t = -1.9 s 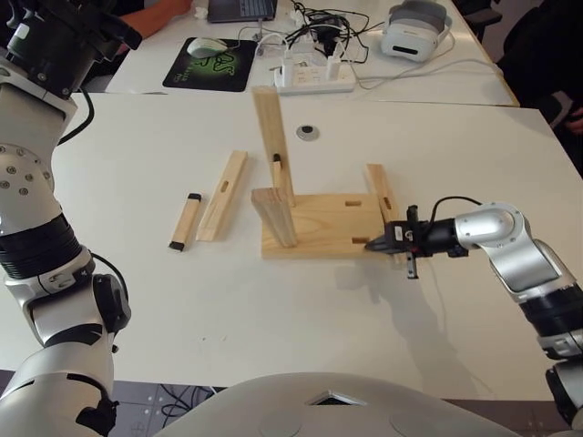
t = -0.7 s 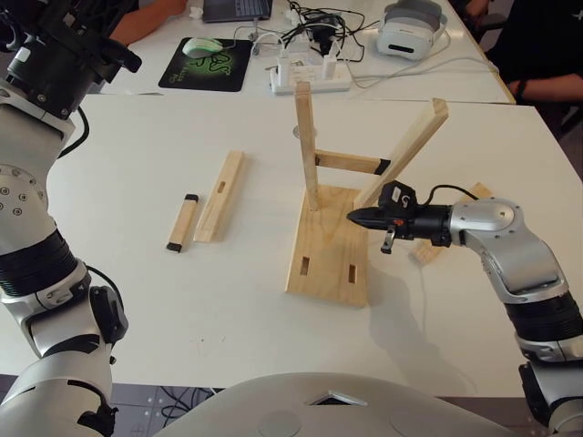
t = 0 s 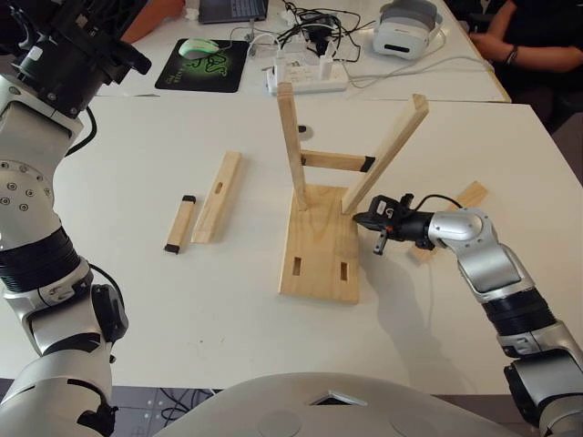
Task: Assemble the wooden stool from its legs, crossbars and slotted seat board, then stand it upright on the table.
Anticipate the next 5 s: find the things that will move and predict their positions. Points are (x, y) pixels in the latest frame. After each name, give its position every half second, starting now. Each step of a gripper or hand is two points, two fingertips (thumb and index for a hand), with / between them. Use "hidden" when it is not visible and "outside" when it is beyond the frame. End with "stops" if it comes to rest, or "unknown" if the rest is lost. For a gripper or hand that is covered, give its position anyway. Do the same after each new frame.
wooden stool seat with two legs and crossbar attached: (330, 202) (320, 194) (311, 185) (302, 177) stops
slotted wooden leg: (450, 222) (450, 222) (450, 222) (450, 222) (450, 222) (450, 222) (450, 222) (450, 222) (451, 222) (416, 217) (360, 220)
right gripper: (353, 218)/(353, 216) (349, 213)/(350, 210) (345, 207)/(347, 204) (341, 201)/(343, 198) (338, 229)/(341, 225) (336, 256)/(338, 253) (384, 172)/(394, 167) (423, 199)/(443, 195) (440, 224)/(468, 220) (403, 233)/(430, 229) (353, 239)/(379, 235)

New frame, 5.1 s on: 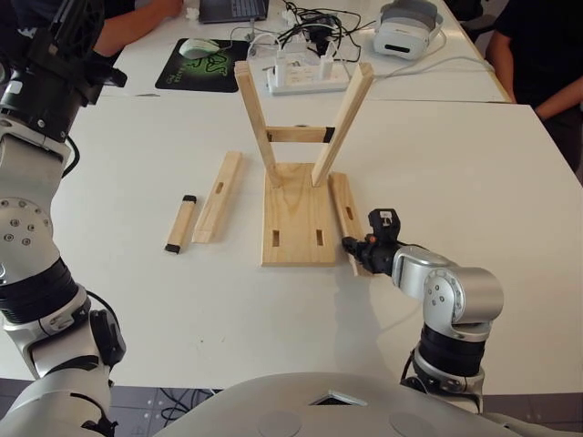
short wooden crossbar with black ends: (182, 223) (182, 223) (182, 223) (182, 223) (182, 223) (179, 211) (161, 152) (143, 93) (263, 17) (297, 40) (307, 50)
left gripper: outside (133, 116)/(138, 117) (160, 183)/(166, 185) (173, 223)/(185, 226) (168, 228)/(189, 232) (164, 228)/(184, 233) (145, 175)/(167, 180) (127, 122)/(149, 127) (241, 29)/(267, 48) (265, 67)/(286, 85) (275, 77)/(296, 95)
right gripper: (344, 241)/(370, 237) (353, 227)/(386, 224) (376, 194)/(411, 194) (387, 176)/(422, 178) (381, 177)/(414, 179) (383, 168)/(416, 171) (405, 143)/(441, 149) (428, 118)/(465, 127) (351, 0)/(392, 0) (335, 5)/(358, 0) (341, 4)/(359, 0)

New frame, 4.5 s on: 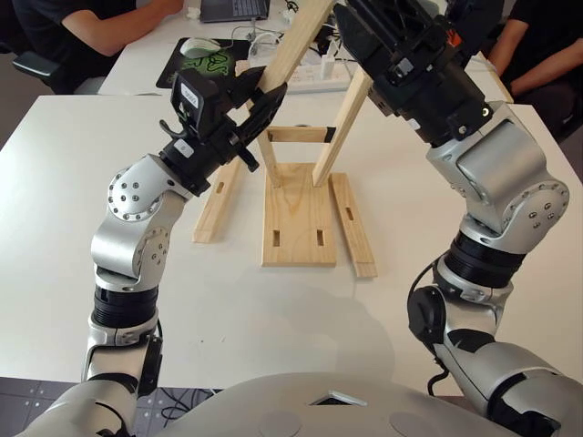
short wooden crossbar with black ends: (297, 40) (307, 50) (317, 61) (321, 70) (319, 78) (339, 127) (370, 166) (379, 175) (375, 187) (371, 188) (371, 190)
left gripper: (265, 67)/(286, 85) (275, 77)/(296, 95) (286, 87)/(306, 104) (290, 90)/(311, 110) (290, 88)/(312, 112) (231, 20)/(271, 51) (145, 1)/(196, 7) (157, 0)/(201, 11) (176, 4)/(216, 22) (181, 5)/(222, 25) (193, 8)/(233, 28)
right gripper: (335, 5)/(358, 0) (341, 4)/(359, 0) (346, 4)/(360, 0) (348, 9)/(361, 3) (348, 18)/(362, 9) (355, 85)/(365, 76) (384, 132)/(394, 124) (392, 147)/(402, 139) (387, 163)/(397, 156) (382, 162)/(392, 156) (381, 164)/(390, 158)

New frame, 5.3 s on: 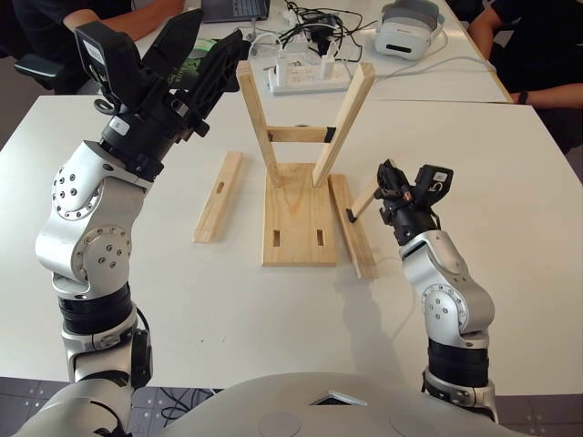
slotted wooden leg: (353, 226) (352, 227) (352, 227) (353, 226) (353, 217) (350, 208) (348, 206) (349, 207) (351, 210) (352, 218) (349, 215)
short wooden crossbar with black ends: (371, 192) (367, 196) (361, 197) (360, 198) (358, 192) (354, 182) (353, 176) (354, 178) (357, 182) (360, 193) (356, 189)
left gripper: (201, 10)/(240, 30) (204, 11)/(243, 32) (205, 10)/(245, 32) (204, 8)/(244, 30) (202, 6)/(243, 28) (200, 3)/(241, 26) (198, 1)/(240, 24) (197, 0)/(239, 22) (196, 0)/(239, 23) (208, 29)/(247, 52) (214, 37)/(252, 60)
right gripper: (380, 167)/(389, 160) (373, 177)/(383, 170) (363, 181)/(373, 174) (360, 184)/(370, 177) (358, 182)/(368, 176) (352, 173)/(364, 169) (348, 175)/(359, 172) (347, 182)/(359, 178) (349, 187)/(361, 183) (353, 198)/(365, 194) (349, 194)/(361, 190)
human hand on the right: outside outside (486, 66)/(472, 78) (477, 78)/(458, 95) (477, 77)/(462, 91) (477, 75)/(465, 87) (487, 55)/(479, 63) (503, 33)/(502, 30) (522, 22)/(525, 6) outside outside

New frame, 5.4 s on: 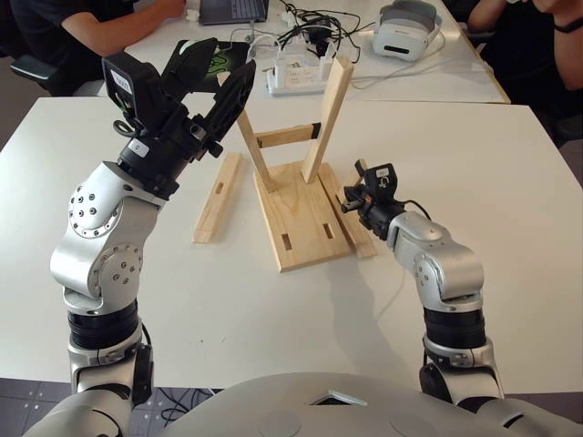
wooden stool seat with two legs and crossbar attached: (295, 179) (291, 179) (286, 182) (285, 183) (285, 183) (283, 184) (282, 184) (282, 184) (281, 185) (278, 186) (275, 188)
slotted wooden leg: (346, 210) (343, 203) (341, 202) (344, 205) (344, 206) (342, 206) (341, 206) (341, 205) (340, 204) (338, 202) (336, 200)
short wooden crossbar with black ends: (352, 182) (345, 173) (340, 176) (343, 180) (346, 181) (343, 180) (343, 179) (344, 179) (340, 178) (335, 177) (329, 175)
left gripper: (216, 38)/(254, 61) (210, 39)/(250, 60) (208, 45)/(248, 63) (204, 48)/(245, 66) (203, 49)/(245, 66) (207, 51)/(247, 68) (208, 54)/(247, 70) (203, 52)/(243, 69) (200, 50)/(240, 68) stops
right gripper: (344, 188)/(356, 184) (339, 182)/(351, 177) (334, 185)/(346, 178) (338, 189)/(350, 182) (340, 189)/(352, 183) (336, 191)/(350, 183) (336, 175)/(353, 164) (339, 164)/(352, 155) (335, 163)/(344, 156) (328, 162)/(337, 155) (322, 162)/(329, 153)
human hand on the right: outside outside (517, 3)/(523, 0) (509, 9)/(508, 11) (492, 19)/(482, 31) (488, 15)/(487, 18) (506, 6)/(504, 7) outside outside outside outside

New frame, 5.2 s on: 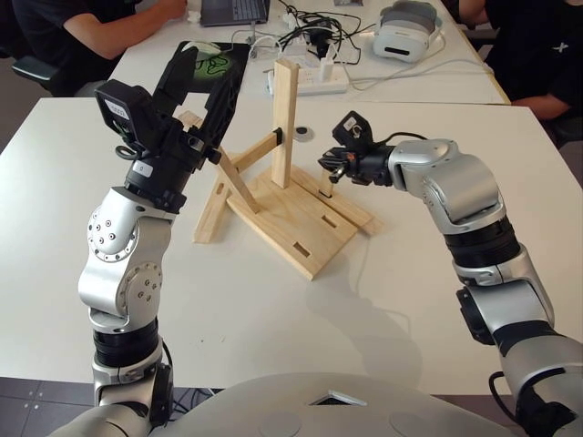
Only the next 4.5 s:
short wooden crossbar with black ends: (327, 175) (330, 174) (333, 173) (335, 173) (336, 173) stops
left gripper: (196, 47)/(237, 66) (200, 48)/(241, 65) (205, 48)/(245, 65) (208, 49)/(247, 66) (203, 54)/(243, 70) (210, 48)/(249, 65) (220, 40)/(258, 58) (227, 36)/(264, 54) stops
right gripper: (319, 161)/(326, 153) (323, 171)/(332, 162) (327, 181)/(338, 171) (334, 174)/(346, 163) (352, 96)/(361, 89) (350, 83)/(357, 78) (342, 86)/(348, 83) (337, 83)/(343, 82) (338, 74)/(343, 72) (339, 64)/(344, 62)

